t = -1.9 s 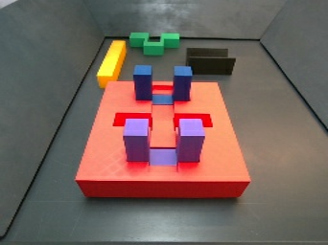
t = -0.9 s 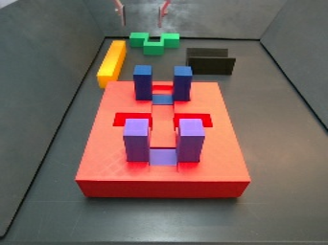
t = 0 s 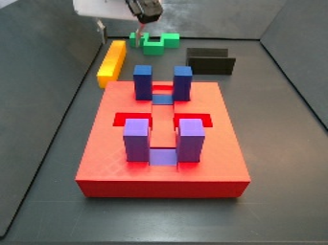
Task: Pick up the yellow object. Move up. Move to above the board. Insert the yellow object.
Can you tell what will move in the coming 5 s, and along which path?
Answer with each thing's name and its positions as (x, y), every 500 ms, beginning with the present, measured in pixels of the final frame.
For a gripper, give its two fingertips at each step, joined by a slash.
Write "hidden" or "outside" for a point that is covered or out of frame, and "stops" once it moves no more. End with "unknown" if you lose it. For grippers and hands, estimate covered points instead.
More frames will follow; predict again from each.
yellow bar: (112, 63) (112, 63) (112, 63) (108, 63) (108, 63) (109, 59) (109, 54) (105, 44) hidden hidden hidden
gripper: (136, 45)/(106, 43) (132, 58)/(103, 55) (124, 63)/(95, 60) (116, 64)/(103, 63) (116, 64)/(103, 63) (117, 62)/(104, 61) (119, 60)/(106, 58) (114, 28)/(100, 27) outside outside outside

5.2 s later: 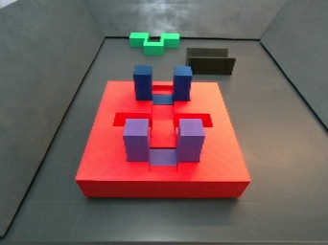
yellow bar: hidden hidden hidden (182, 74) (166, 87) (163, 91) (154, 89) (151, 89) (159, 93) (158, 98) (162, 98)
gripper: outside outside (207, 32)/(178, 32) (192, 67)/(167, 66) (177, 84)/(153, 82) (176, 85)/(152, 83) (166, 80)/(141, 78) (171, 82)/(146, 80) (172, 88)/(147, 86) (170, 89)/(145, 87) (174, 86)/(150, 85)

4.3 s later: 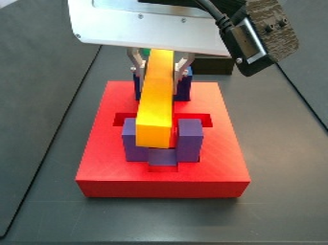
yellow bar: (156, 98) (160, 98) (164, 98) (162, 98) (162, 100) (166, 101) (167, 103) (168, 105) (167, 109) (164, 117) (164, 121)
gripper: (170, 90)/(146, 88) (171, 88)/(147, 86) (176, 88)/(151, 87) (172, 90)/(147, 88) (173, 91)/(148, 89) (176, 91)/(151, 89) (174, 88)/(149, 86) (177, 91)/(153, 90) (177, 99)/(153, 97) (173, 107)/(150, 105) (172, 115)/(150, 114)

